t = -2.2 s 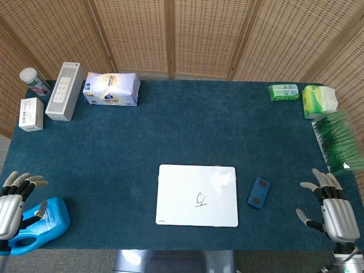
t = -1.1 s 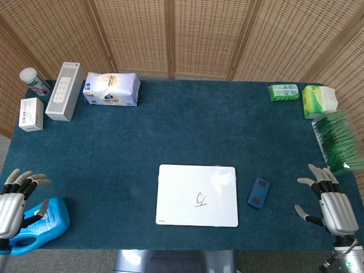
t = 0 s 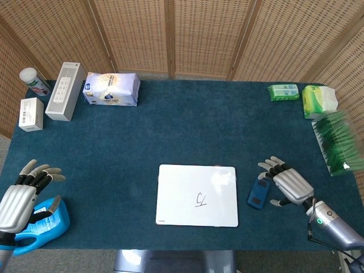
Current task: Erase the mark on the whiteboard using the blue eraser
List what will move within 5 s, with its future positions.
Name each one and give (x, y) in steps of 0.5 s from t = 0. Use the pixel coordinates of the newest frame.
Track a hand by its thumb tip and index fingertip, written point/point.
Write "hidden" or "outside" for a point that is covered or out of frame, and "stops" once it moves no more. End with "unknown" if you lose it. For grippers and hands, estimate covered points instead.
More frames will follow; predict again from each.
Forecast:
right robot hand: (271, 201)/(259, 178) (267, 202)/(254, 182) (268, 201)/(255, 183) (269, 200)/(256, 183) (269, 200)/(256, 183) (269, 200)/(255, 183) (268, 200)/(254, 184) (267, 201)/(252, 184) (266, 201)/(251, 186) (267, 202)/(254, 188) (262, 201)/(251, 185)

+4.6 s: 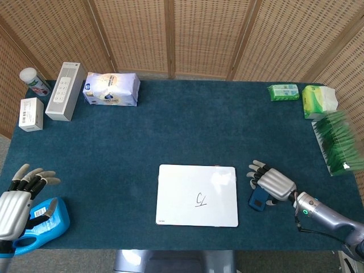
blue eraser: (260, 195) (255, 192) (233, 197) (217, 204) (205, 205) (199, 201) (194, 198) (193, 197) (201, 199) (202, 199) (194, 197)
whiteboard: (197, 195) (197, 195) (197, 195) (197, 195) (197, 195) (197, 195) (196, 195) (196, 195) (196, 195) (193, 194) (189, 193)
left robot hand: (56, 199)/(60, 181) (55, 197)/(59, 179) (52, 195)/(56, 176) (49, 194)/(53, 176) (45, 194)/(49, 175) (42, 195)/(46, 176) (39, 196)/(43, 177) (39, 196)/(43, 177) (43, 196)/(47, 177) (43, 196)/(46, 177) (38, 196)/(42, 177)
right robot hand: (267, 202)/(254, 188) (261, 200)/(250, 184) (238, 206)/(229, 188) (223, 213)/(213, 195) (211, 212)/(200, 196) (205, 208)/(195, 192) (199, 205)/(190, 189) (198, 204)/(188, 189) (206, 206)/(196, 190) (207, 206)/(197, 190) (199, 203)/(189, 188)

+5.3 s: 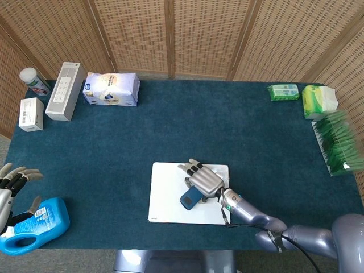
right robot hand: (199, 202)/(189, 187) (200, 204)/(188, 186) (202, 203)/(187, 185) (205, 203)/(191, 185) (205, 204)/(192, 187) (207, 203)/(193, 188) (208, 204)/(193, 188) (208, 204)/(193, 188) (206, 205)/(193, 190) (203, 205)/(192, 191) (200, 204)/(189, 189)

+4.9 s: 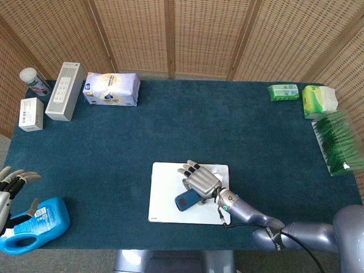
blue eraser: (191, 198) (198, 200) (209, 194) (199, 193) (203, 195) (210, 200) (201, 200) (196, 195) (209, 195) (222, 183) (201, 192)
whiteboard: (189, 193) (195, 194) (198, 194) stops
left robot hand: (38, 198)/(40, 177) (40, 198)/(43, 176) (42, 199)/(45, 177) (36, 200)/(40, 177) (39, 200)/(42, 177) (40, 200)/(43, 177) (36, 201)/(39, 178) (36, 200)/(39, 177) (39, 199)/(43, 177) (46, 200)/(49, 177) (50, 200)/(55, 178)
right robot hand: (198, 204)/(188, 189) (205, 205)/(196, 191) (218, 200)/(208, 184) (207, 198)/(197, 183) (211, 200)/(202, 185) (218, 206)/(209, 191) (209, 205)/(200, 190) (204, 200)/(195, 185) (216, 202)/(208, 186) (229, 191)/(222, 173) (209, 198)/(201, 182)

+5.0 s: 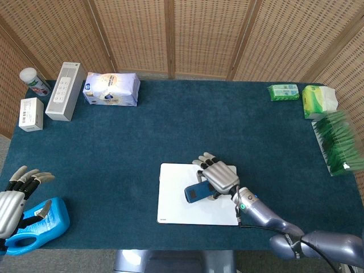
blue eraser: (201, 192) (193, 189) (215, 186) (222, 187) (215, 192) (223, 192) (228, 192) (215, 193) (223, 183) (239, 169) (244, 163)
left robot hand: (50, 200)/(55, 178) (47, 204)/(52, 181) (47, 204)/(52, 181) (50, 202)/(54, 179) (52, 200)/(58, 178) (54, 201)/(59, 179) (53, 201)/(59, 179) (48, 201)/(54, 179) (47, 202)/(52, 180) (46, 203)/(50, 181) (40, 202)/(44, 180)
right robot hand: (209, 198)/(201, 182) (200, 196)/(192, 180) (222, 193)/(216, 177) (228, 196)/(222, 179) (222, 200)/(216, 183) (230, 201)/(225, 184) (235, 200)/(230, 183) (223, 201)/(216, 184) (230, 191)/(224, 172) (247, 179)/(241, 153) (256, 173)/(252, 139)

